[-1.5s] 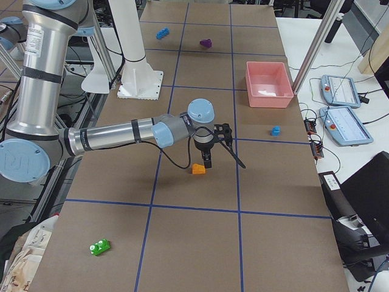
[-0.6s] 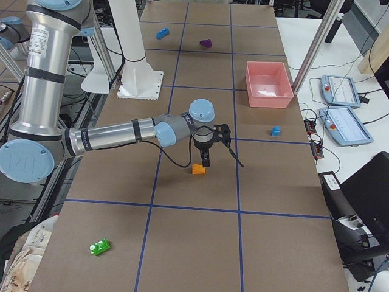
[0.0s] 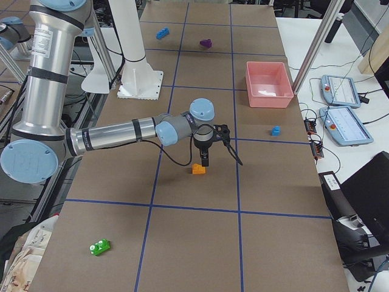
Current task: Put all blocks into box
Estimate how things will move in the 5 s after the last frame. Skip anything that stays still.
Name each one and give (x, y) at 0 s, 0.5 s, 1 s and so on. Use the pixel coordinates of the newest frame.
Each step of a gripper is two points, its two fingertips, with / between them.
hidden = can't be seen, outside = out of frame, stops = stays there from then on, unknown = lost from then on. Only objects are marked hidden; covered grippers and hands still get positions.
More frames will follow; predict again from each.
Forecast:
orange block: (198, 169) (198, 169) (199, 169) (204, 160) (210, 151) (227, 131) (245, 110) (263, 88) (265, 88) (263, 91) (262, 94)
robot's right gripper: (201, 152)/(202, 168) (201, 160)/(202, 175) (198, 166)/(198, 176) (196, 168)/(196, 174) (205, 152)/(206, 158) (228, 122)/(229, 127) (253, 96)/(254, 100) (268, 81)/(269, 86) (266, 85)/(267, 89) (264, 84)/(266, 91) (267, 74)/(269, 84)

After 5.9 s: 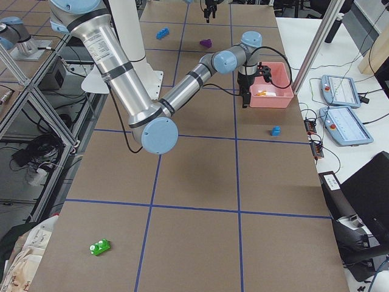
purple block: (206, 43) (206, 43) (206, 43) (207, 43) (218, 45) (241, 50) (257, 62) (261, 75) stops
small blue block: (275, 131) (275, 131) (275, 131) (275, 131) (275, 131) (275, 131) (275, 131) (275, 131) (275, 131) (278, 129) (283, 123)
robot's left gripper: (213, 18)/(207, 22) (208, 34)/(203, 39) (208, 42)/(204, 46) (208, 43)/(206, 45) (221, 42)/(221, 43) (248, 46)/(249, 48) (265, 56)/(267, 59) (261, 57)/(265, 64) (251, 56)/(253, 62) stops
robot's right gripper: (242, 94)/(245, 106) (230, 111)/(234, 124) (229, 116)/(233, 129) (229, 116)/(233, 129) (240, 113)/(245, 125) (255, 116)/(259, 129) (264, 118)/(269, 131) (270, 121)/(275, 133) (274, 122)/(278, 134) (271, 126)/(274, 134) (274, 128)/(276, 133)

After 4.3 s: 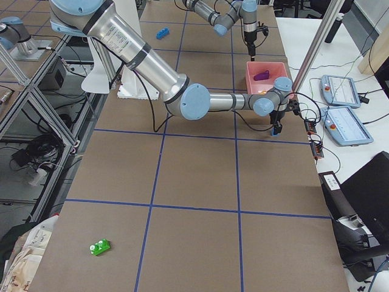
small blue block: (275, 131) (281, 126) (286, 121) (289, 113) (282, 97) (276, 87) (272, 91) (269, 94) stops
robot's left gripper: (250, 55)/(252, 61) (249, 56)/(252, 62) (246, 54)/(248, 60) (236, 45)/(236, 50) (235, 44)/(234, 48) (233, 43)/(232, 48) (221, 34)/(218, 38) (206, 23)/(202, 28) (191, 23)/(185, 27) (173, 25)/(171, 31) (167, 23)/(168, 29)
robot's right gripper: (272, 123)/(275, 134) (272, 129)/(274, 134) (282, 120)/(284, 125) (292, 91)/(292, 96) (281, 78)/(281, 82) (275, 74)/(275, 84) (268, 77)/(269, 87) (250, 92)/(252, 103) (228, 103)/(229, 115) (221, 102)/(223, 115) (221, 100)/(222, 113)

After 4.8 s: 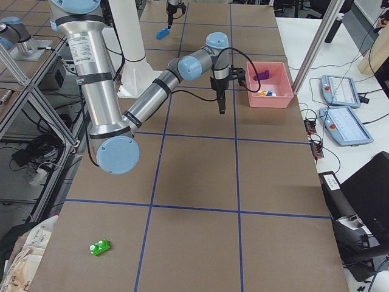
long blue block: (162, 33) (161, 33) (161, 33) (160, 33) (159, 30) (166, 27) (176, 28) (189, 35) (206, 42) (225, 48) (242, 53)
robot's left gripper: (168, 23)/(168, 29) (164, 26)/(166, 32) (161, 28)/(162, 34) (159, 32)/(159, 35) (158, 30)/(159, 32) (161, 27)/(162, 29) (175, 28)/(175, 29) (189, 36)/(188, 37) (204, 42)/(204, 44) (224, 48)/(225, 50) (246, 54)/(248, 56)
robot's right gripper: (221, 101)/(222, 114) (221, 98)/(223, 111) (222, 97)/(224, 110) (222, 97)/(224, 110) (222, 97)/(224, 110) (221, 99)/(224, 112) (218, 107)/(222, 120) (213, 121)/(217, 136) (204, 136)/(209, 152) (199, 149)/(205, 167) (192, 157)/(197, 176)

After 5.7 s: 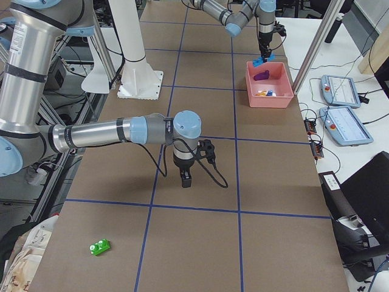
long blue block: (263, 60) (263, 69) (262, 79) (261, 88) (261, 89) (261, 89) (261, 89) (261, 89) (261, 89) (261, 89) hidden
green block: (100, 247) (100, 247) (100, 247) (100, 247) (100, 247) (105, 246) (111, 245) (117, 244) (157, 216) (204, 182) (236, 139)
robot's left gripper: (262, 60)/(264, 62) (260, 59)/(264, 66) (254, 55)/(256, 62) (238, 43)/(236, 50) (228, 36)/(224, 42) (228, 35)/(224, 41) (227, 35)/(224, 41) (227, 34)/(223, 40) (225, 32)/(221, 37) (223, 29)/(219, 35) (225, 20)/(221, 25)
robot's right gripper: (180, 165)/(184, 185) (176, 168)/(180, 188) (163, 176)/(165, 196) (135, 198)/(138, 218) (106, 224)/(108, 245) (98, 233)/(100, 254) (100, 241)/(101, 252) (111, 241)/(112, 249) (150, 223)/(151, 231) (203, 184)/(204, 192) (238, 139)/(239, 146)

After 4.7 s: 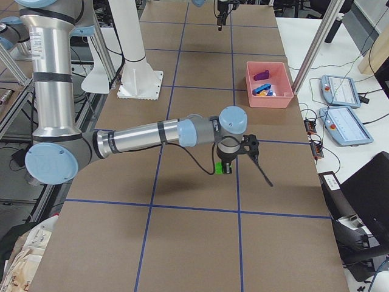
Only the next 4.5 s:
green block: (222, 169) (245, 121) (254, 101) (262, 84) (264, 75) (260, 75) (256, 76) stops
robot's left gripper: (223, 26)/(219, 32) (227, 14)/(222, 19) (227, 7)/(222, 11) (227, 6)/(222, 11) (226, 7)/(222, 12) (226, 7)/(222, 12) (226, 8)/(221, 13) (223, 5)/(218, 11) outside outside
robot's right gripper: (221, 167)/(222, 174) (245, 122)/(245, 128) (258, 89)/(258, 94) (266, 74)/(266, 78) (265, 72)/(265, 76) (258, 72)/(258, 78) (257, 65)/(257, 75) (261, 61)/(261, 71) (263, 71)/(264, 83) (258, 93)/(263, 106)

